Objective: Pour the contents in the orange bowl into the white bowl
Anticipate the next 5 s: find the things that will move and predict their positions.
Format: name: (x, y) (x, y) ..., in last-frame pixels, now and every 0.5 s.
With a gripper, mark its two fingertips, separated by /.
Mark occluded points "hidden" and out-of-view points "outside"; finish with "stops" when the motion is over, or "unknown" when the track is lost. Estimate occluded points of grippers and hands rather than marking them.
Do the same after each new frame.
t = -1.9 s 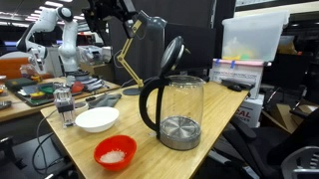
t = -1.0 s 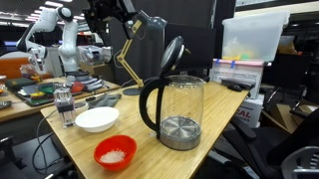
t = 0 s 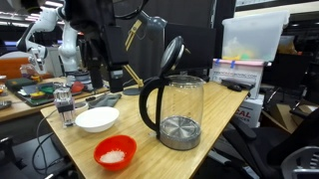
orange bowl: (115, 153) (115, 153) (115, 153) (115, 153) (115, 153) (115, 153) (115, 153) (115, 153) (108, 150) (106, 146) (108, 134)
gripper: (116, 92)/(98, 87) (105, 116)/(89, 106) (92, 147)/(80, 129) (88, 163)/(77, 142) (87, 167)/(79, 144) (117, 171)/(107, 148) outside/(111, 158) (123, 177)/(117, 163) (116, 166)/(114, 162) (111, 157)/(110, 155) (115, 142)/(114, 141)

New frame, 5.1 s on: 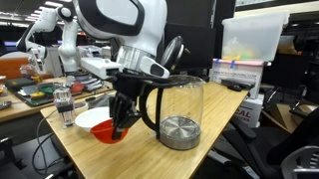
orange bowl: (109, 131) (97, 115) (91, 108) (89, 107) (92, 106) (101, 102) (106, 103) (109, 99) (109, 99) (106, 99) (103, 99)
gripper: (115, 139)/(114, 137) (103, 115)/(101, 115) (94, 109)/(93, 109) (94, 109)/(93, 108) (94, 108)/(93, 108) (104, 102)/(103, 102) (112, 100)/(111, 101) (112, 97)/(112, 98) (111, 93)/(111, 94) (106, 96)/(106, 97) (102, 94)/(102, 95)

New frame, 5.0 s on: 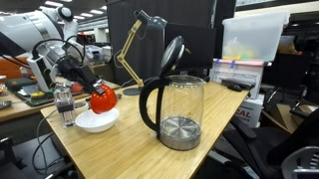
orange bowl: (103, 99) (103, 99) (103, 98) (108, 101) (107, 102) (105, 103) (103, 103) (100, 113) (99, 129) (101, 137) (108, 133)
gripper: (102, 94)/(102, 95) (99, 92)/(99, 93) (100, 91)/(100, 92) (107, 96)/(107, 97) (109, 104)/(109, 104) (105, 102)/(105, 102) (99, 106)/(100, 106) (91, 119)/(92, 118) (89, 135)/(90, 134) (89, 145)/(90, 144) (98, 141)/(99, 140)

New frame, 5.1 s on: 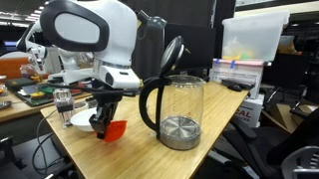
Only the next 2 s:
orange bowl: (111, 131) (111, 133) (112, 134) (112, 137) (111, 139)
gripper: (101, 137)/(103, 136) (107, 126)/(108, 125) (103, 136)/(104, 135) (101, 140)/(107, 131) (103, 135)/(112, 117)

